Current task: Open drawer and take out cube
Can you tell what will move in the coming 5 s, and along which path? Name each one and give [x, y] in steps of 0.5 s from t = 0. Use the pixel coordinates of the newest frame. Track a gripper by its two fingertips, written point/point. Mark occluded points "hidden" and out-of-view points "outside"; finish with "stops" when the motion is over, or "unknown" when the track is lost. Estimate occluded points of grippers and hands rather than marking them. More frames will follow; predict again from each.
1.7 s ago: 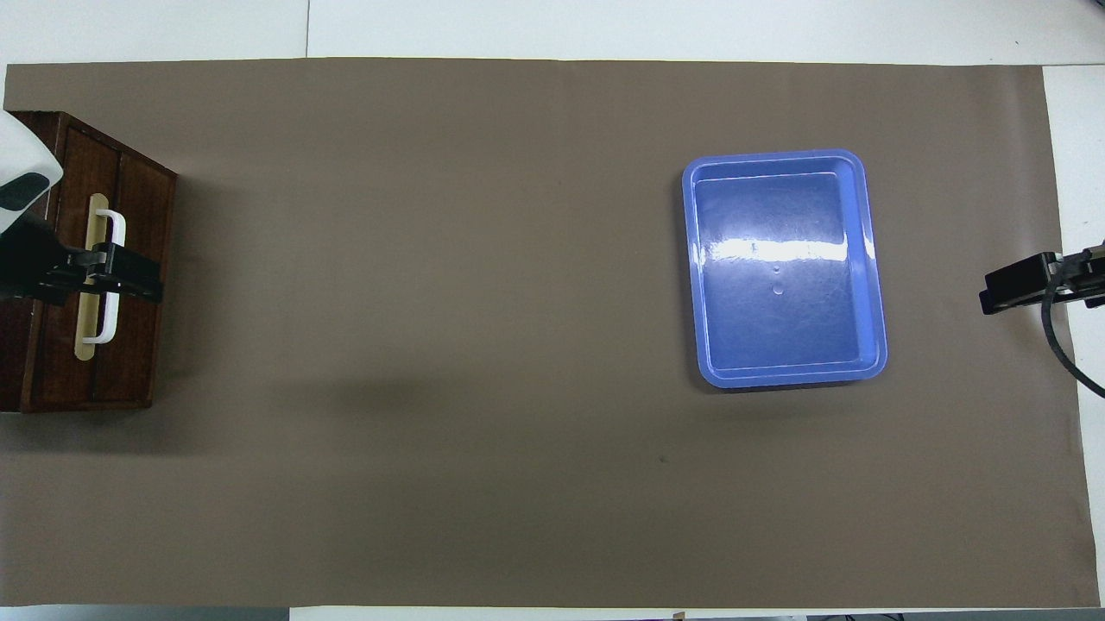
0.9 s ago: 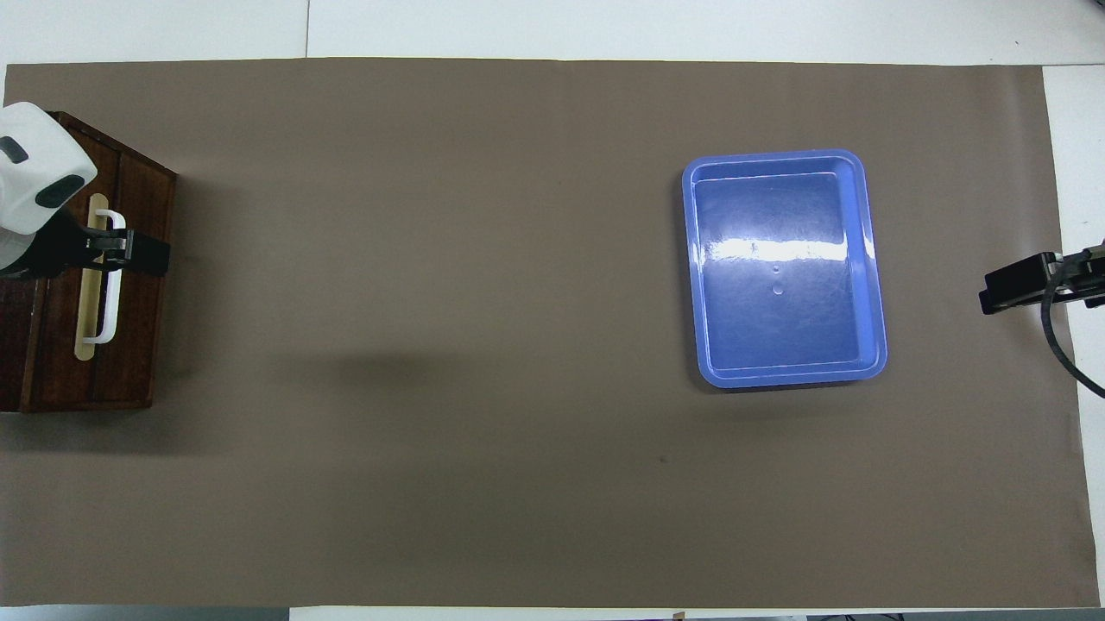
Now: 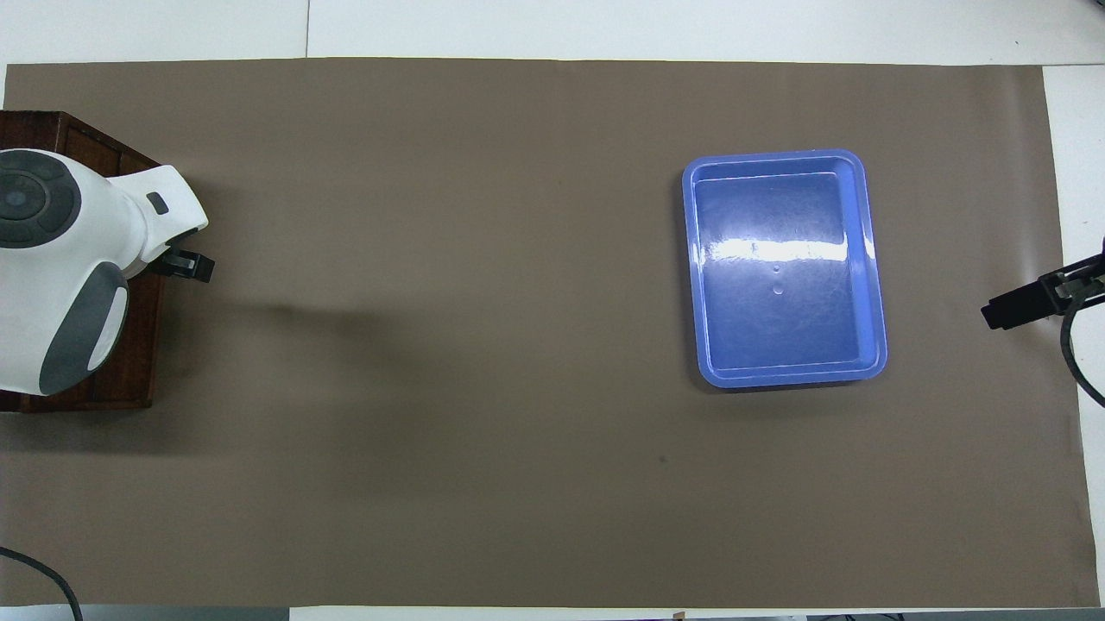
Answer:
wooden drawer with white handle: [76, 264] [81, 264] [105, 265] [127, 265] stops
yellow cube: hidden hidden hidden hidden [149, 331] [149, 331] [149, 331] [149, 331] [149, 331] [149, 331] [193, 311]
robot's left gripper: [173, 262]/[90, 243] [175, 270]/[96, 254] [256, 262]/[181, 255] [303, 258]/[230, 255] [292, 244]/[214, 247] [160, 212]/[79, 251] [115, 235]/[75, 306] [127, 281]/[110, 353] [138, 299]/[124, 371] [142, 314]/[135, 360] [90, 286]/[82, 333]
robot's right gripper: [1073, 287]/[991, 322] [1000, 305]/[948, 362] [997, 304]/[946, 362] [998, 303]/[946, 361] [999, 303]/[947, 361] [999, 303]/[947, 360] [999, 303]/[947, 361] [998, 302]/[946, 360] [970, 288]/[920, 350] [903, 296]/[863, 364] [798, 311]/[776, 389]

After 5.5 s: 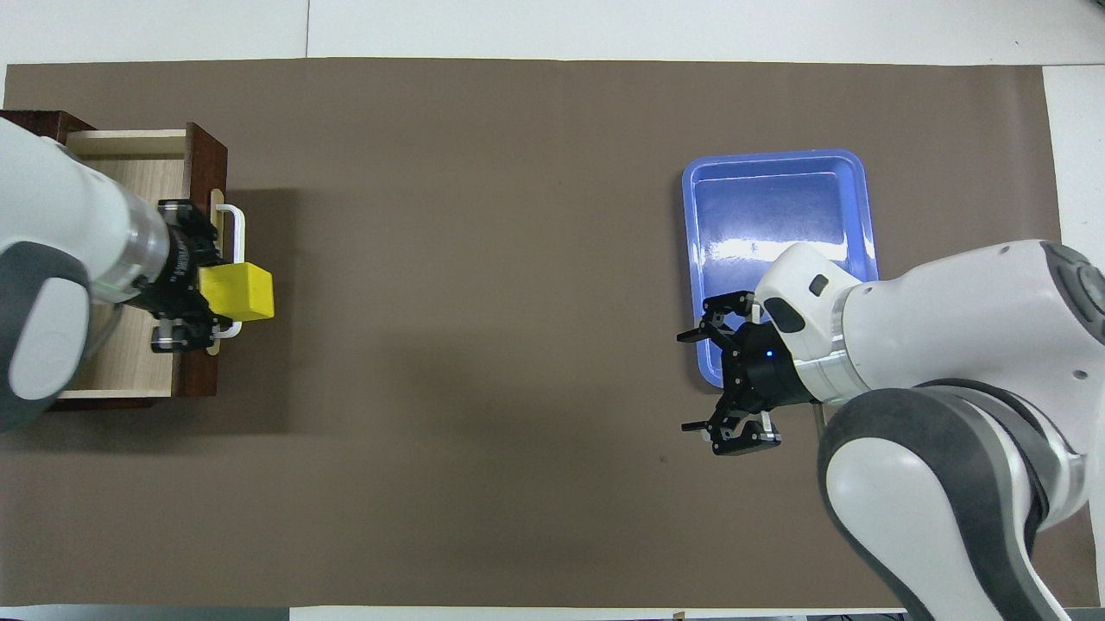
yellow cube: [238, 291] [397, 333] [440, 338] [453, 349] [463, 352] [480, 359] [495, 365] stops
robot's left gripper: [215, 271]/[214, 319] [373, 313]/[378, 357] [413, 323]/[427, 364] [423, 333]/[437, 374] [432, 334]/[446, 375] [454, 341]/[467, 383] [463, 344]/[474, 386] stops
robot's right gripper: [683, 340]/[688, 421] [582, 339]/[597, 415] [522, 353]/[533, 427] [508, 339]/[516, 411] [484, 322]/[500, 393] [483, 329]/[502, 398] [474, 326]/[494, 396] [473, 341]/[486, 388] stops

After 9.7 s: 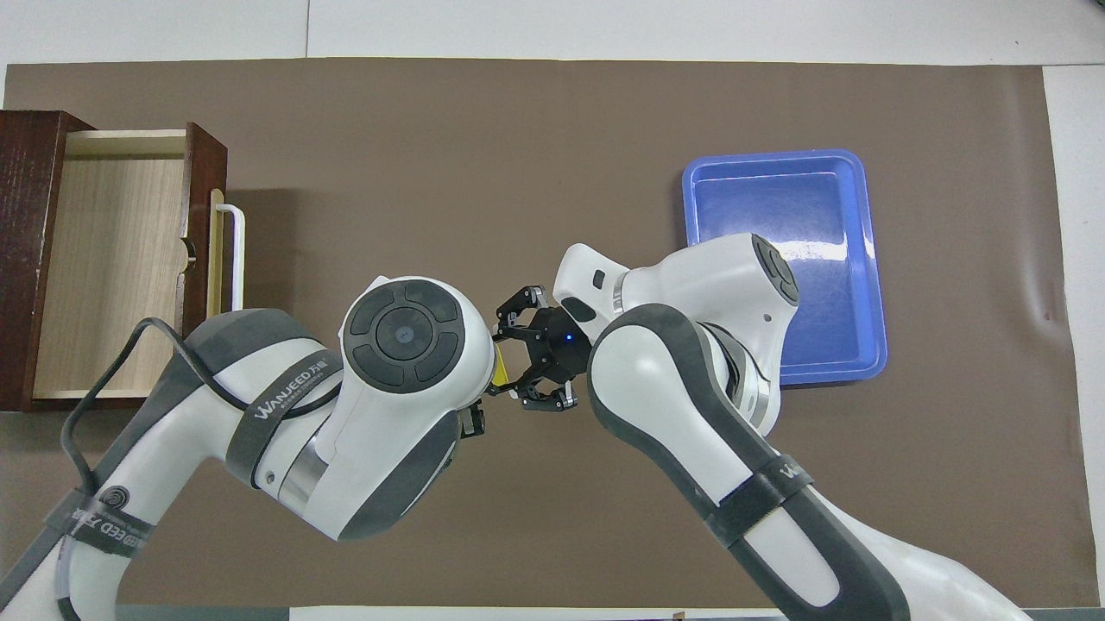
wooden drawer with white handle: [131, 264] [131, 264] [131, 264] [129, 264] [114, 265] [86, 264] [76, 264] stops
yellow cube: [487, 366] [490, 363] [531, 347] [677, 311] [754, 301] [782, 305] stops
robot's left gripper: [460, 350]/[469, 392] [444, 326]/[461, 400] [324, 274]/[338, 346] [234, 241]/[240, 310] [141, 233]/[141, 303] [80, 239]/[74, 310] [159, 255]/[107, 320] [171, 288]/[83, 321] [175, 325]/[84, 337] [164, 336]/[70, 346] [166, 333]/[73, 341]
robot's right gripper: [484, 344]/[495, 385] [483, 346]/[494, 386] [530, 322]/[541, 362] [691, 284]/[697, 321] [775, 285]/[778, 321] [787, 287]/[791, 321] [787, 284]/[792, 325] [792, 254]/[796, 316] [857, 236]/[852, 306] [922, 228]/[893, 300] [1023, 268]/[959, 326]

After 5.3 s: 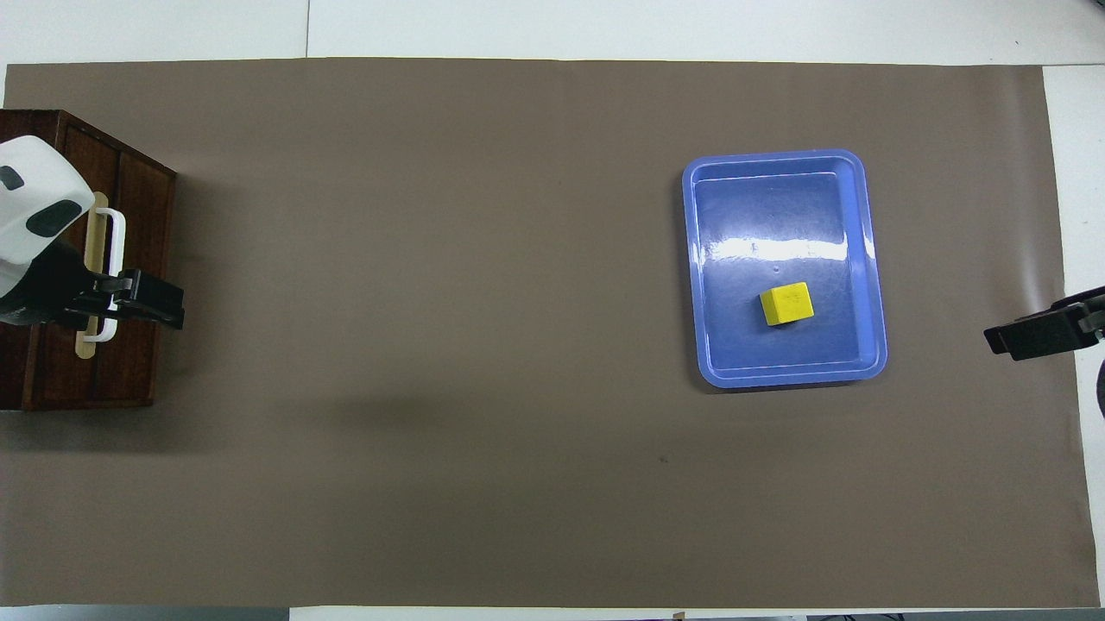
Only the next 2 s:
robot's right gripper: [1083, 303]/[995, 338] outside/[1010, 327] [1101, 294]/[1002, 301] outside/[1006, 291] outside/[1009, 290]

